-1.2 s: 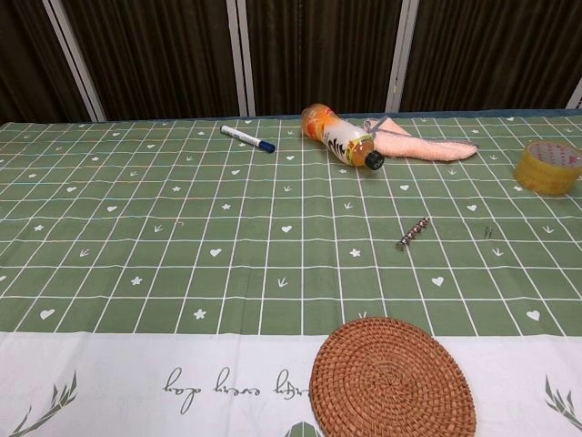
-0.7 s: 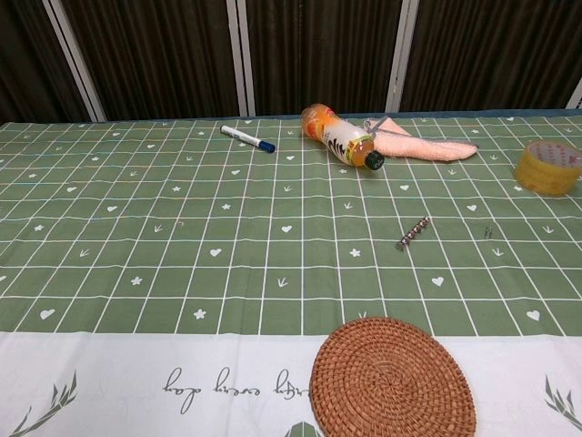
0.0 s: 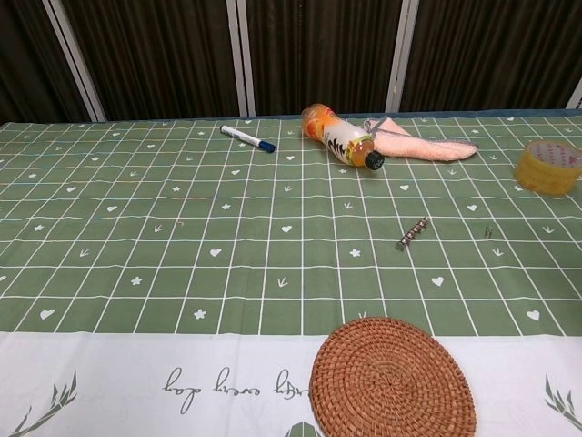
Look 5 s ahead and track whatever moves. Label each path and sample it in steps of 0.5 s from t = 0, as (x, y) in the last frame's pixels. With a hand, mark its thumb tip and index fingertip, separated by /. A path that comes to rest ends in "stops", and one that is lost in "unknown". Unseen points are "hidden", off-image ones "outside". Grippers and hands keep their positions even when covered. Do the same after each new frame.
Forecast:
five-fingered robot hand: outside (482, 231)/(438, 112) (448, 236)/(416, 135) (426, 238)/(402, 144) (413, 241)/(393, 151) (408, 244)/(389, 156) (400, 241)/(385, 154) (392, 240)/(380, 152) (387, 231)/(374, 147) (393, 219)/(381, 149) (436, 221)/(431, 188)

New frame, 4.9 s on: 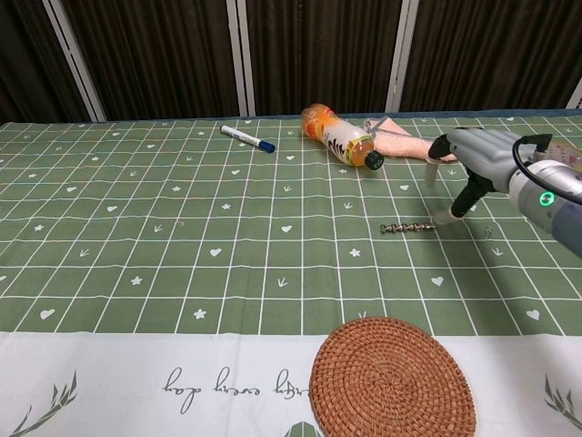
beaded metal magnetic stick: (406, 228) (406, 228) (406, 228) (406, 228) (406, 228) (402, 225) (405, 207) (431, 183) (469, 180) (485, 187) (509, 191)
five-fingered robot hand: (434, 219)/(429, 185) (437, 226)/(433, 202) (434, 231)/(431, 213) (432, 233)/(429, 218) (429, 234)/(426, 223) (424, 229)/(421, 220) (428, 209)/(426, 201) (455, 178)/(451, 171) (492, 168)/(487, 162) (505, 175)/(502, 168) (529, 178)/(525, 172)

